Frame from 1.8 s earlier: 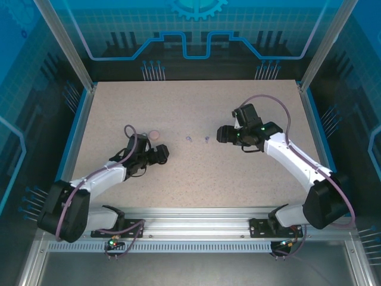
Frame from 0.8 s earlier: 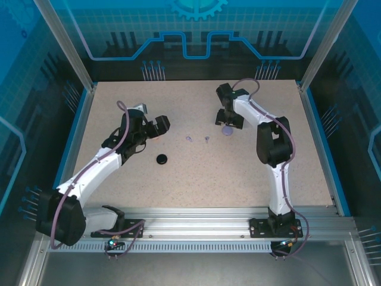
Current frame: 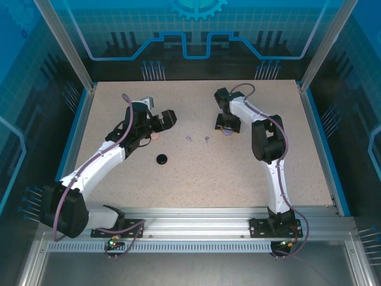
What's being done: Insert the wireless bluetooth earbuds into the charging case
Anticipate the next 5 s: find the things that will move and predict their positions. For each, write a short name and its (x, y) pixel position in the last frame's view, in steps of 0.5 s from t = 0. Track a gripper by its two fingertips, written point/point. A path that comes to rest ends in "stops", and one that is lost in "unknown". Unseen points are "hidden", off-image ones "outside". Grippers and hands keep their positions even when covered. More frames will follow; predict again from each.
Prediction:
purple charging case: (227, 130) (227, 131) (224, 141) (208, 138) (202, 136) (199, 135) (198, 135) (197, 134) stops
robot's left gripper: (155, 121)/(173, 115) (165, 123)/(183, 119) (183, 150)/(198, 147) (192, 144)/(201, 144) (194, 143)/(201, 142) (196, 138)/(202, 138) (196, 136)/(201, 136) (197, 134)/(200, 134) (192, 131)/(197, 131) stops
robot's right gripper: (221, 130)/(233, 132) (223, 131)/(230, 132) (220, 138)/(227, 141) (204, 135)/(209, 140) (198, 132)/(204, 138) (196, 131)/(202, 137) (196, 129)/(201, 135) (195, 128)/(200, 134) (193, 128)/(198, 134) (193, 127)/(198, 134) (194, 124)/(201, 134)

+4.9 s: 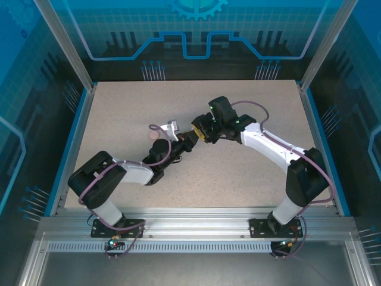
robot's right gripper: (194, 126)/(199, 134) (221, 111)/(229, 122) (212, 133)/(221, 134) (202, 138)/(210, 137) (207, 134)/(214, 135) (211, 130)/(219, 131) (200, 119)/(209, 131) (192, 121)/(200, 133) (192, 122)/(197, 128) stops

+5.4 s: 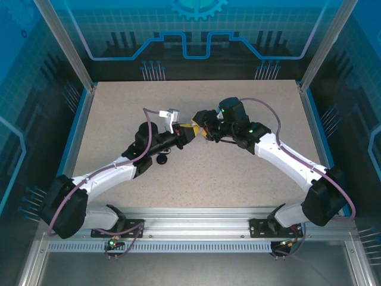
purple charging case: (198, 129) (201, 130) (204, 135) (204, 135) (204, 136) (205, 136) (205, 135) (205, 135) (207, 134) (208, 133) (209, 133)
robot's left gripper: (195, 127)/(197, 128) (198, 131)/(200, 132) (202, 135)/(204, 136) (202, 136)/(204, 137) (203, 138)/(204, 139) (203, 137)/(205, 138) (203, 136)/(205, 137) (204, 137)/(205, 137) (203, 136)/(205, 137) (201, 135)/(208, 139) (195, 117)/(205, 125)
robot's right gripper: (194, 120)/(199, 128) (219, 112)/(228, 122) (212, 135)/(222, 134) (208, 136)/(217, 135) (214, 137)/(221, 137) (213, 139)/(218, 138) (211, 139)/(214, 138) (208, 137)/(211, 136) (209, 136)/(209, 136) (210, 134)/(210, 134) (215, 131)/(215, 131)

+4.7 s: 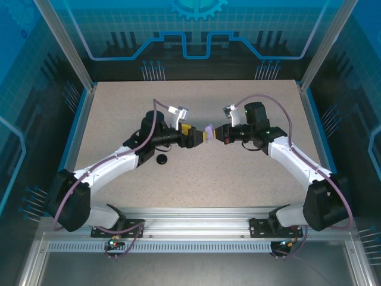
purple charging case: (209, 133) (210, 133) (209, 134) (208, 135) (206, 134) (200, 134) (183, 127) (164, 111) (161, 108) stops
robot's left gripper: (195, 129)/(206, 134) (198, 123)/(207, 131) (203, 133)/(208, 137) (205, 136)/(208, 138) (206, 137)/(208, 138) (202, 138)/(203, 139) (183, 130)/(185, 131) (163, 111)/(167, 113) stops
robot's right gripper: (213, 133)/(213, 133) (215, 132)/(215, 132) (214, 134)/(214, 134) (212, 134)/(212, 134) (212, 133)/(212, 133) (213, 131)/(218, 129) (214, 128)/(222, 127) (191, 137)/(200, 135) (187, 141)/(195, 138) (186, 140)/(193, 136) (188, 139)/(192, 137)

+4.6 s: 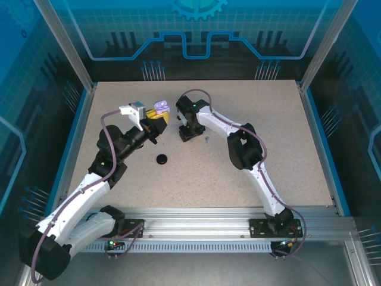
purple charging case: (161, 108) (162, 108) (164, 109) (173, 115) (185, 123) (187, 120) (189, 118) stops
robot's left gripper: (163, 111)/(167, 113) (164, 111)/(167, 113) (164, 111)/(167, 113) (176, 120)/(179, 123) (185, 125)/(188, 129) (189, 121)/(191, 125) stops
robot's right gripper: (186, 140)/(193, 136) (188, 139)/(191, 137) (190, 140)/(192, 139) (197, 118)/(199, 117) (213, 101)/(216, 100) (202, 106)/(205, 104) (193, 113)/(195, 111) (189, 114)/(192, 112) (190, 115)/(191, 114) (188, 119)/(190, 117) (181, 123)/(190, 113)

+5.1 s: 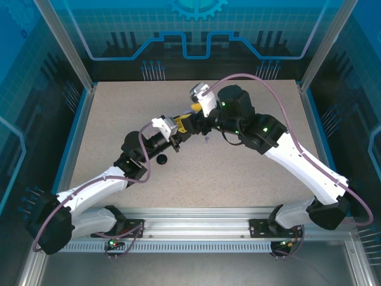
robot's right gripper: (183, 118)/(193, 108) (214, 100)/(228, 97) (211, 130)/(222, 131) (204, 133)/(212, 133) (204, 138)/(211, 138) (204, 139)/(209, 138) (206, 139)/(208, 139) (210, 125)/(213, 125) (218, 99)/(222, 99) (203, 103)/(207, 102) (199, 108)/(203, 107)

